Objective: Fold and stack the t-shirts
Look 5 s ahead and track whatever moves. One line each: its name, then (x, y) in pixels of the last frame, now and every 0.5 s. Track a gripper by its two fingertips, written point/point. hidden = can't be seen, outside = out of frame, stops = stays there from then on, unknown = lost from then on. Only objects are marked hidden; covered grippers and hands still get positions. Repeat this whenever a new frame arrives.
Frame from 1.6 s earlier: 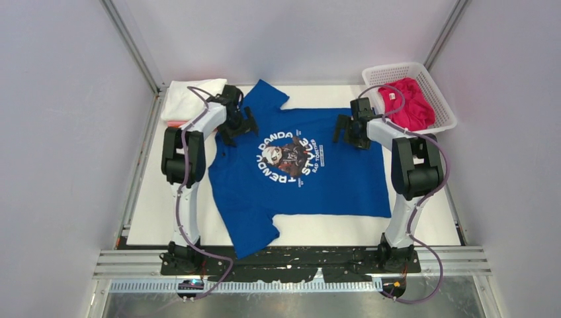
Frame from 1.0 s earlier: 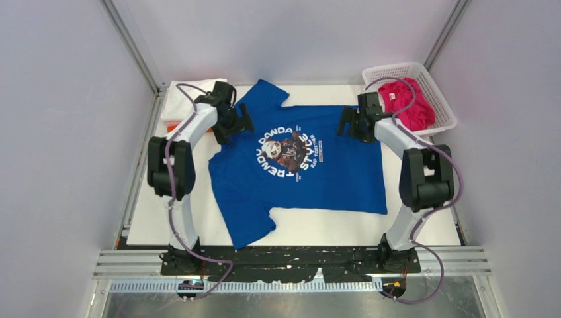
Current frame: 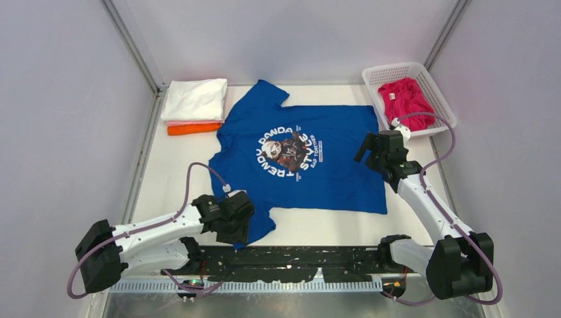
blue printed t-shirt: (289, 162) (289, 162) (289, 162) (289, 163) (288, 165) (288, 168) (288, 167) (289, 161) (288, 153) (289, 148) (290, 145)
robot's left gripper: (233, 241)/(246, 242) (234, 246)/(243, 247) (239, 244)/(240, 244) (239, 249)/(240, 249) (239, 251)/(239, 251) (236, 258)/(237, 258) (241, 246)/(241, 246) (248, 206)/(248, 206) (246, 173)/(247, 173) (245, 150)/(246, 150) (243, 134)/(243, 134)
robot's right gripper: (358, 155)/(381, 166) (360, 158)/(384, 169) (368, 171)/(391, 185) (370, 202)/(386, 219) (375, 202)/(383, 210) (379, 205)/(380, 206) (377, 206)/(379, 207) (375, 190)/(376, 191) (377, 176)/(378, 177) (378, 171)/(379, 172) (378, 165)/(379, 166)

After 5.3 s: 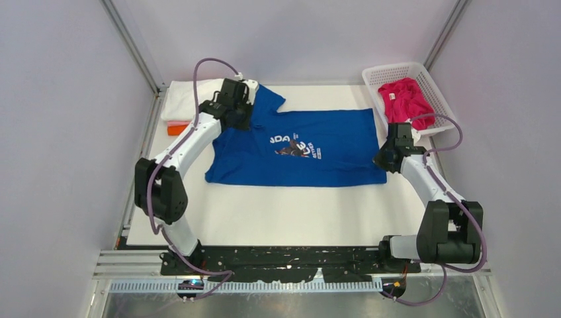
blue printed t-shirt: (290, 143) (291, 143) (291, 143) (290, 151) (289, 170) (288, 187) (285, 193) (284, 194) (285, 193) stops
robot's left gripper: (246, 125)/(247, 125) (228, 109)/(252, 112) (240, 149)/(261, 143) (242, 167)/(262, 159) (238, 197)/(259, 189) (231, 217)/(253, 208) (224, 224)/(248, 215) (232, 182)/(256, 174) (235, 140)/(257, 132) (232, 125)/(253, 117) (233, 127)/(250, 117)
robot's right gripper: (376, 163)/(378, 164) (369, 148)/(389, 162) (339, 157)/(361, 164) (330, 166)/(353, 170) (335, 196)/(359, 200) (336, 218)/(361, 222) (336, 219)/(360, 224) (331, 184)/(355, 188) (337, 190)/(360, 196) (341, 182)/(364, 189) (342, 182)/(365, 190)

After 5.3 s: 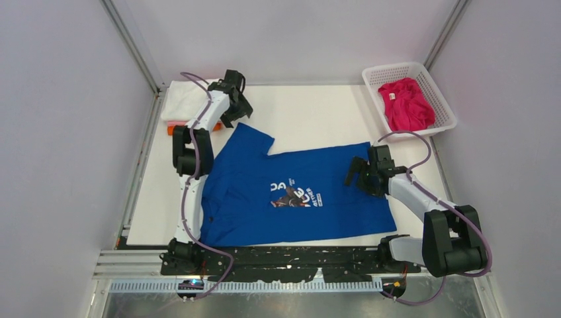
robot's left gripper: (233, 126)/(247, 117) (239, 126)/(246, 120) (243, 127)/(248, 123) (246, 135)/(253, 131) (244, 110)/(264, 102) (244, 119)/(260, 108) (246, 131)/(263, 122) (243, 135)/(254, 132) (248, 133)/(248, 133) stops
robot's right gripper: (345, 184)/(367, 193) (346, 189)/(369, 198) (349, 185)/(372, 194) (349, 182)/(372, 189) (345, 186)/(367, 194) (347, 185)/(370, 193) (349, 185)/(372, 192) (349, 185)/(372, 192) (351, 184)/(375, 191) (355, 146)/(379, 153) (353, 137)/(376, 141)

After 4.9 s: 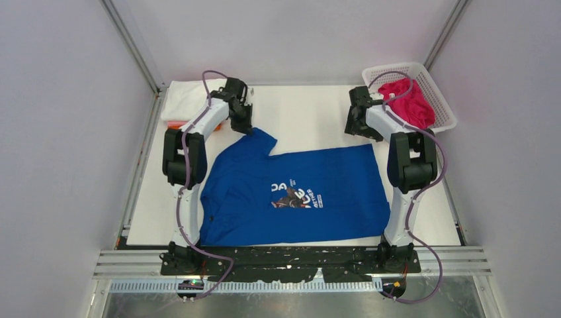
blue printed t-shirt: (290, 193) (290, 193) (290, 193) (290, 193) (290, 194) (292, 196) (294, 202) (295, 207) stops
robot's left gripper: (251, 134)/(251, 134) (250, 132)/(251, 132) (250, 132)/(250, 132) (250, 129)/(251, 129) (249, 131)/(250, 131) (250, 149)/(250, 149) (239, 165)/(240, 165) (232, 175)/(233, 175) (227, 188)/(228, 188) (224, 220)/(233, 218) (215, 214)/(239, 208)
robot's right gripper: (354, 135)/(377, 140) (356, 143)/(374, 146) (365, 150)/(370, 152) (364, 152)/(368, 153) (364, 151)/(365, 151) (361, 158)/(363, 158) (368, 166)/(369, 166) (374, 171)/(375, 171) (376, 176)/(378, 176) (373, 190)/(380, 191) (346, 179)/(371, 183)

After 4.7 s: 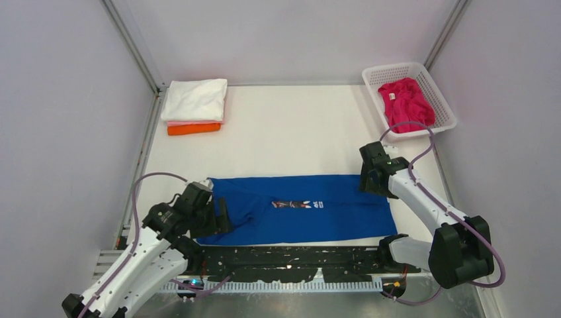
blue printed t-shirt: (296, 209) (296, 209) (296, 209) (296, 208) (296, 208) (294, 207) (293, 207) (294, 202) (301, 182) (292, 165) (291, 165)
robot's left gripper: (212, 232)/(232, 227) (222, 203)/(246, 196) (229, 199)/(247, 186) (231, 195)/(249, 182) (230, 195)/(248, 183) (227, 194)/(246, 182) (222, 191)/(243, 180) (234, 212)/(254, 201) (253, 152)/(270, 138) (292, 111)/(298, 94) (278, 98)/(290, 82)
robot's right gripper: (367, 191)/(390, 196) (317, 185)/(338, 181) (258, 230)/(264, 217) (252, 223)/(257, 212) (257, 218)/(258, 216) (265, 219)/(266, 217) (271, 224)/(283, 200) (315, 185)/(337, 184) (315, 185)/(336, 186) (280, 216)/(294, 207) (286, 201)/(303, 189)

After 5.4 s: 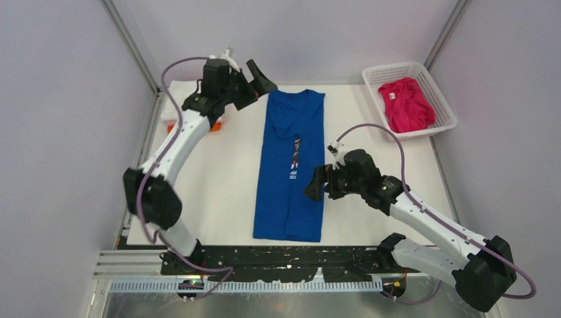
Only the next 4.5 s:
blue printed t-shirt: (291, 165) (291, 165) (291, 165) (291, 165) (292, 168) (293, 160) (294, 147) (294, 141) stops
robot's left gripper: (258, 99)/(277, 87) (240, 216)/(262, 214) (243, 233)/(260, 232) (256, 233)/(258, 233) (256, 236)/(256, 236) (268, 213)/(269, 213) (272, 167)/(272, 167) (269, 145)/(270, 145) (268, 138)/(268, 138) (261, 139)/(276, 133)
robot's right gripper: (303, 195)/(322, 190) (309, 234)/(329, 227) (311, 238)/(321, 235) (316, 237)/(319, 237) (319, 241)/(320, 240) (310, 212)/(311, 211) (314, 177)/(316, 177) (319, 155)/(320, 155) (321, 146)/(322, 146) (313, 141)/(332, 146)

